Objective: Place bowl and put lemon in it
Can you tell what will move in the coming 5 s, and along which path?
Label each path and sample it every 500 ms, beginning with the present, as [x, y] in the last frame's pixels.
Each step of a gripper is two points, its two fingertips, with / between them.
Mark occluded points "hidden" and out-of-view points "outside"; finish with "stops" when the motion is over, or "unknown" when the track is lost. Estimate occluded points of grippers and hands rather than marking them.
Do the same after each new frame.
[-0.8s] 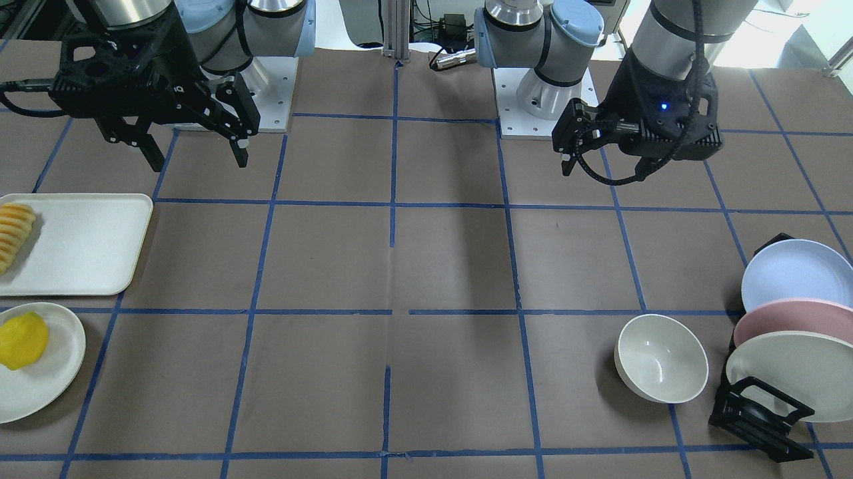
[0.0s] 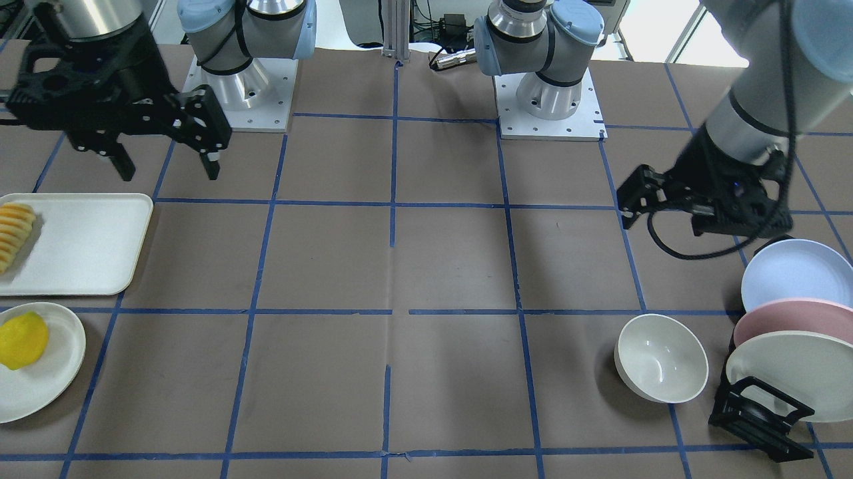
white bowl: [661, 358] [661, 358] [661, 358] [661, 358] [660, 358] [648, 354] [584, 344] [505, 333] [431, 313] [392, 304] [392, 307]
yellow lemon: [21, 339] [21, 339] [21, 339] [21, 339] [21, 339] [21, 339] hidden hidden hidden hidden [153, 190]
robot's left gripper: [687, 230]/[623, 224] [720, 326]/[663, 320] [720, 344]/[669, 341] [706, 347]/[658, 345] [700, 354]/[657, 352] [677, 356]/[676, 355] [670, 355]/[670, 355] [553, 338]/[553, 338] [439, 307]/[439, 307] [430, 305]/[430, 305] [448, 311]/[417, 312]
robot's right gripper: [212, 176]/[134, 177] [7, 202]/outside outside outside [24, 333]/outside [45, 334]/outside [39, 337]/[4, 341] outside outside outside [108, 187]/[59, 188]

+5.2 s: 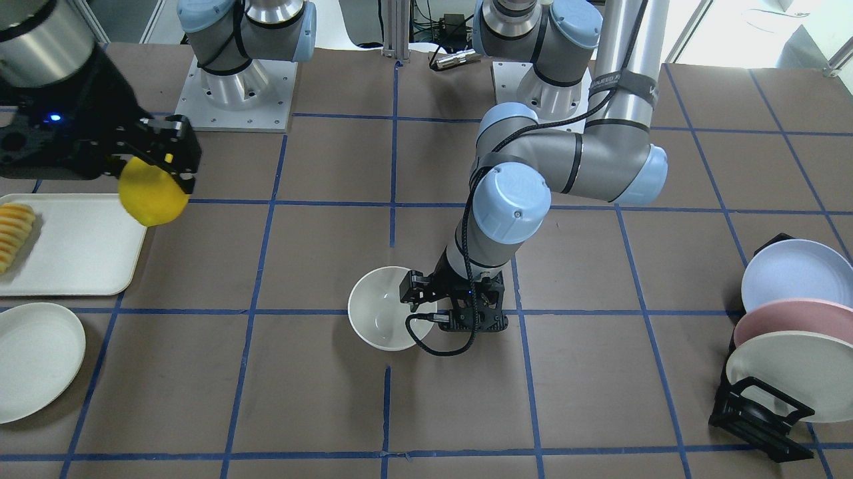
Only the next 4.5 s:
yellow lemon: [153, 190] [303, 188] [340, 226] [364, 268] [388, 310] stops
robot's left gripper: [464, 309]/[418, 308] [587, 266]/[526, 258] [644, 174]/[576, 166] [637, 178]/[570, 171] stops
robot's right gripper: [191, 188]/[143, 187] [331, 190]/[286, 186] [403, 220]/[361, 217] [411, 277]/[375, 275] [409, 308]/[377, 309] [405, 308]/[374, 310] [411, 305]/[367, 307] [409, 277]/[354, 280] [395, 199]/[329, 201] [361, 172]/[289, 173]

